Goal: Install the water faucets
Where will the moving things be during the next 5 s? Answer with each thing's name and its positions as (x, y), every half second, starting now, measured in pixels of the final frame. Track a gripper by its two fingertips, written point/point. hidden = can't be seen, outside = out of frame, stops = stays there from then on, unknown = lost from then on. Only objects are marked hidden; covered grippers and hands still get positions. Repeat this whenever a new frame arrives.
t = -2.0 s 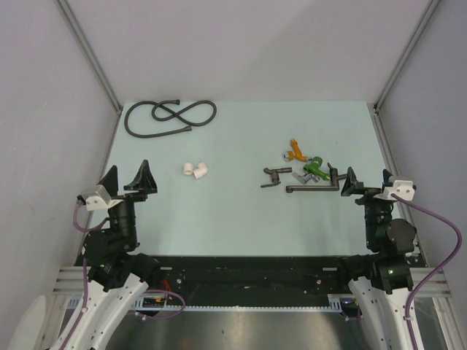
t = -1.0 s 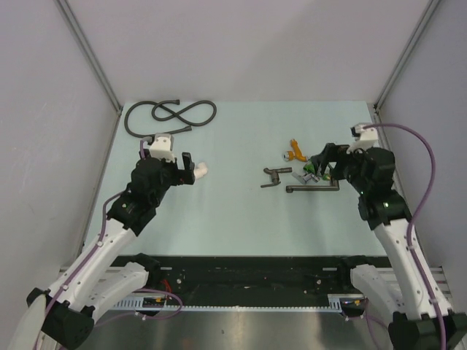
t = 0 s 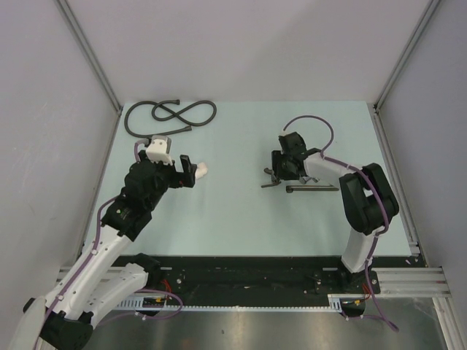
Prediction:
short dark metal faucet: (275, 176) (274, 177) (252, 187) (235, 187) (233, 188) (229, 188) (228, 191) (227, 196) (228, 203) stops
robot's left gripper: (168, 162)/(195, 165) (170, 162)/(196, 166) (185, 165)/(209, 172) (203, 176)/(221, 186) (222, 184)/(231, 190) (224, 182)/(230, 183) (226, 183)/(228, 183) (230, 189)/(231, 191) (233, 199)/(234, 202) (233, 201)/(233, 205) (232, 203)/(232, 206)
robot's right gripper: (273, 178)/(284, 178) (271, 178)/(277, 178) (250, 188)/(256, 183) (236, 190)/(240, 182) (233, 191)/(237, 183) (227, 194)/(230, 186) (226, 197)/(233, 183) (243, 192)/(249, 171) (237, 203)/(237, 183) (233, 203)/(233, 191) (233, 202)/(233, 198)

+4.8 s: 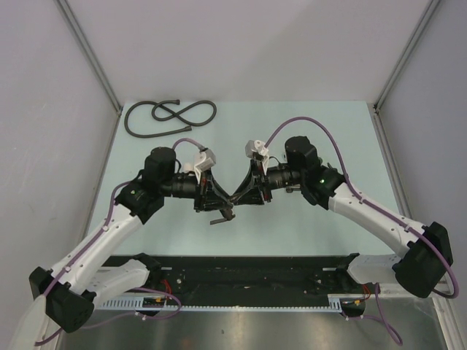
short dark metal faucet: (226, 206) (228, 196) (226, 192) (222, 193) (220, 194) (214, 192) (191, 181) (173, 177) (165, 177) (160, 178) (172, 180)
robot's left gripper: (232, 202)/(233, 205) (224, 187)/(228, 205) (211, 176)/(218, 193) (220, 176)/(220, 189) (226, 184)/(226, 192) (224, 187)/(224, 192) (203, 171)/(207, 173) (166, 172)/(173, 172) (157, 173)/(165, 172) stops
robot's right gripper: (233, 202)/(233, 197) (236, 195)/(236, 191) (236, 188)/(237, 183) (229, 189)/(229, 185) (226, 188)/(226, 184) (226, 189)/(226, 185) (226, 186)/(232, 169) (209, 184)/(224, 169) (193, 180)/(210, 168) (193, 176)/(207, 168) (210, 186)/(222, 178)

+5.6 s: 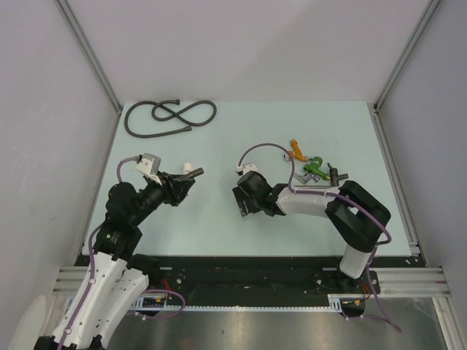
short dark metal faucet: (185, 182) (195, 179) (198, 176) (198, 185) (198, 192) (197, 193) (198, 193) (204, 183) (218, 158) (219, 159) (221, 162)
white plastic elbow fitting: (250, 206) (251, 204) (251, 203) (251, 203) (251, 203) (251, 203) (252, 201) (261, 169) (268, 152) (265, 149) (257, 150)
robot's left gripper: (188, 176)/(194, 179) (201, 174)/(206, 179) (202, 168)/(207, 173) (201, 177)/(206, 184) (203, 185)/(207, 192) (201, 186)/(206, 192) (202, 187)/(206, 193) (209, 177)/(212, 182) (226, 145)/(227, 152) (226, 155)/(227, 161) (225, 155)/(227, 162)
robot's right gripper: (242, 208)/(259, 202) (253, 188)/(276, 182) (282, 171)/(305, 167) (262, 187)/(277, 186) (249, 195)/(263, 196) (247, 199)/(258, 200) (249, 198)/(257, 199) (258, 160)/(267, 159) (272, 142)/(281, 138) (263, 145)/(273, 140) (257, 146)/(267, 141)

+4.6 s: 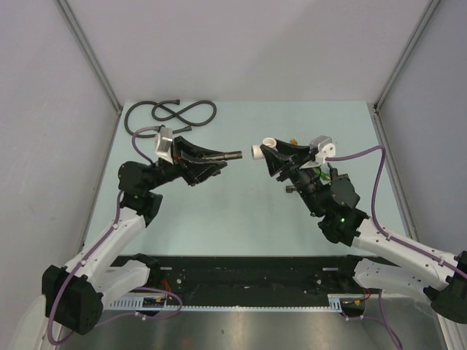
short dark metal faucet: (219, 161) (221, 162) (221, 160) (221, 160) (221, 162) (221, 164) (221, 166) (221, 167) (220, 171) (221, 175) (222, 177)
white plastic elbow fitting: (263, 149) (255, 151) (254, 150) (253, 150) (253, 150) (252, 152) (252, 154) (252, 158) (253, 163) stops
robot's left gripper: (224, 155)/(226, 162) (225, 155)/(227, 162) (226, 155)/(227, 162) (226, 155)/(228, 162) (227, 157)/(229, 164) (228, 161)/(230, 168) (229, 163)/(230, 170) (228, 165)/(229, 170) (228, 167)/(229, 171) (226, 169)/(228, 174) (230, 173)/(232, 179)
robot's right gripper: (263, 144)/(273, 140) (255, 147)/(265, 141) (253, 147)/(263, 141) (252, 146)/(262, 141) (251, 147)/(261, 142) (249, 148)/(260, 144) (249, 152)/(259, 147) (250, 156)/(259, 150) (250, 160)/(259, 154) (250, 160)/(259, 155) (253, 161)/(262, 156)

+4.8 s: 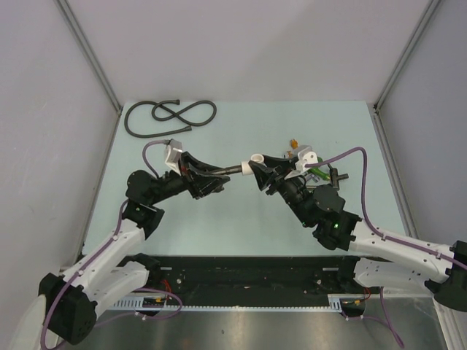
short dark metal faucet: (221, 176) (225, 177) (228, 179) (231, 181) (231, 184) (232, 188) (235, 190) (236, 191) (236, 192) (232, 195) (227, 198)
white plastic elbow fitting: (252, 165) (256, 167) (260, 170) (260, 175) (260, 179) (261, 182) (262, 184) (262, 185) (263, 184) (282, 195) (302, 205)
robot's left gripper: (227, 171)/(229, 177) (231, 173)/(234, 180) (234, 175)/(236, 183) (235, 177)/(237, 186) (235, 179)/(238, 188) (236, 181)/(238, 191) (238, 185)/(241, 195) (238, 185)/(240, 195) (240, 186)/(243, 195) (243, 195)/(246, 204) (231, 194)/(235, 199)
robot's right gripper: (251, 161)/(260, 156) (255, 163)/(264, 158) (258, 166)/(267, 161) (259, 170)/(267, 166) (260, 171)/(268, 169) (260, 173)/(268, 171) (261, 175)/(269, 174) (261, 176)/(268, 175) (262, 175)/(270, 174) (264, 172)/(269, 172) (265, 173)/(276, 173)

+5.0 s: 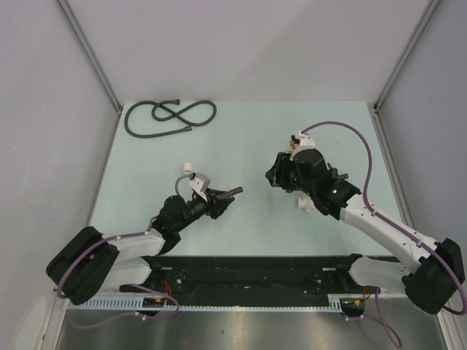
short dark metal faucet: (225, 197) (222, 198) (222, 201) (222, 201) (221, 199) (218, 198) (216, 197) (215, 196) (212, 193) (209, 190) (208, 189)
white plastic elbow fitting: (306, 204) (313, 205) (314, 209) (298, 214) hidden hidden hidden hidden hidden (247, 190) (247, 189)
robot's left gripper: (229, 193)/(234, 197) (222, 191)/(226, 194) (225, 196)/(229, 199) (225, 196)/(229, 199) (225, 194)/(229, 197) (221, 191)/(225, 194) (220, 191)/(224, 194) (219, 190)/(223, 193) (214, 176)/(217, 178) (218, 184)/(220, 185) (217, 186)/(218, 186)
robot's right gripper: (267, 174)/(279, 174) (310, 188)/(329, 194) (314, 200)/(330, 208) (291, 207)/(308, 212) (271, 221)/(287, 222) (277, 209)/(295, 209) (274, 216)/(292, 211) (275, 217)/(286, 214) (258, 203)/(268, 193) (248, 197)/(253, 185) (249, 195)/(252, 183)

